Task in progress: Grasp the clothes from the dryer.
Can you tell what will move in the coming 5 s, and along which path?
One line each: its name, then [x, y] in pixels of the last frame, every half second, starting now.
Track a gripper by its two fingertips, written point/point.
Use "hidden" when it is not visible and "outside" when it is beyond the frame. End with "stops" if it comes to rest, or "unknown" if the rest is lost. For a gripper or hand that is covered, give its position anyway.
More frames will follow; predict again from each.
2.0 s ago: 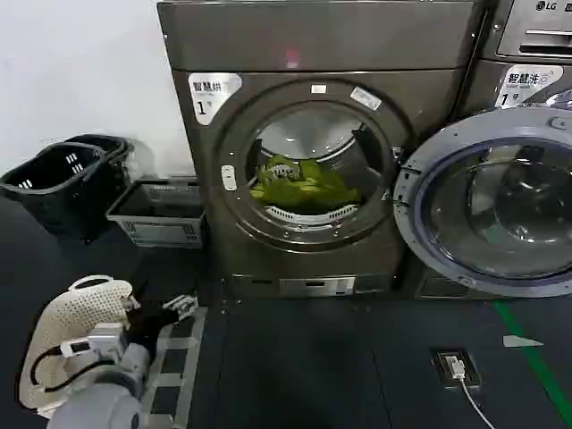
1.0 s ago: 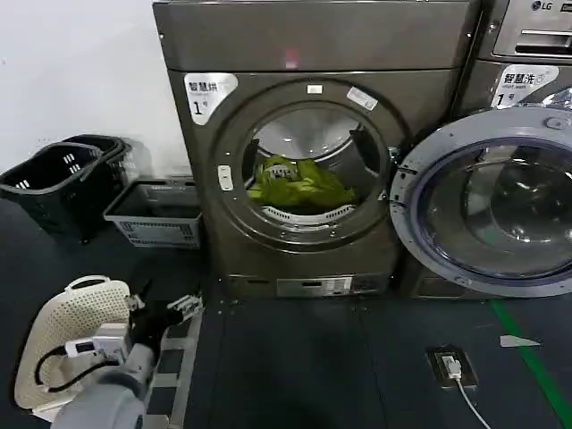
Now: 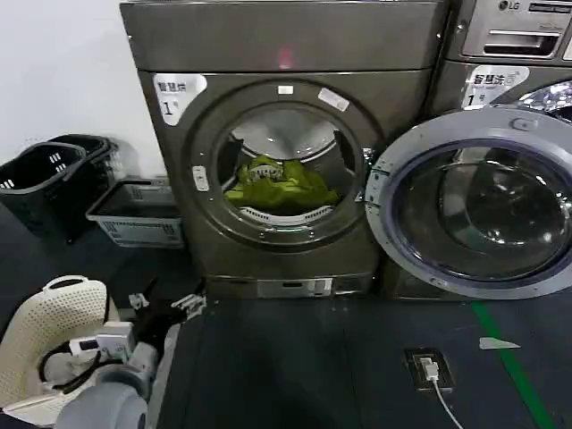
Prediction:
green garment: [281, 185] [271, 185] [260, 185] [251, 186] [244, 186] [233, 187] [235, 187] [237, 192] [236, 201] [235, 211] [231, 222]

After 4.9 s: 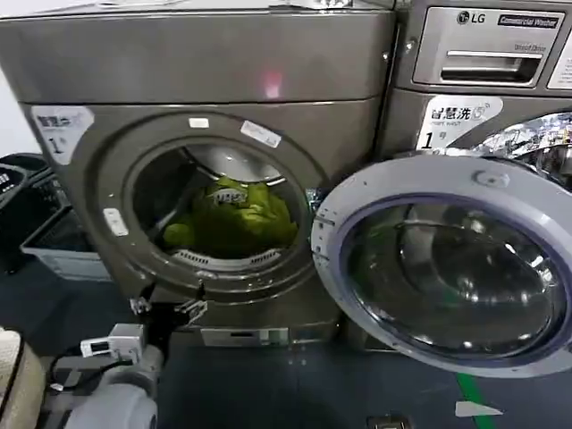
green garment: [231, 220] [228, 230] [224, 242] [221, 256] [220, 269] [219, 277] stops
black robot gripper: [155, 282]/[202, 283] [156, 283]/[204, 285] [158, 282]/[206, 286] [159, 282]/[206, 286] [159, 283]/[206, 287] [158, 280]/[204, 284] [166, 268]/[207, 272] [163, 257]/[202, 262] [164, 259]/[203, 265] [168, 270]/[207, 276] [172, 280]/[211, 287]

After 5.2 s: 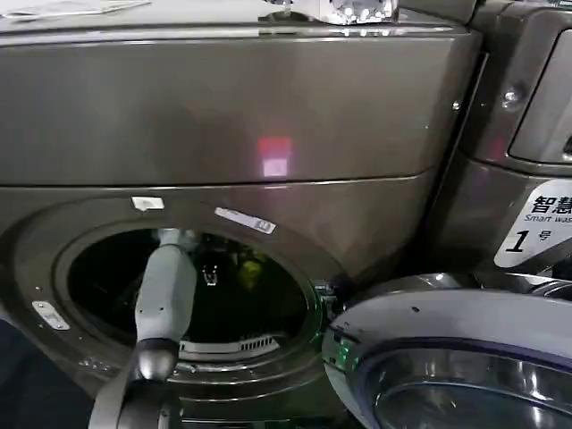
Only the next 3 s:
green garment: [219, 277] [219, 277] [219, 277] [219, 277] [219, 277] [220, 271] [222, 265]
black robot gripper: [173, 284]/[213, 291] [177, 289]/[213, 296] [185, 294]/[212, 299] [201, 296]/[210, 297] [202, 291]/[209, 293] [203, 268]/[211, 270] [206, 250]/[213, 252]

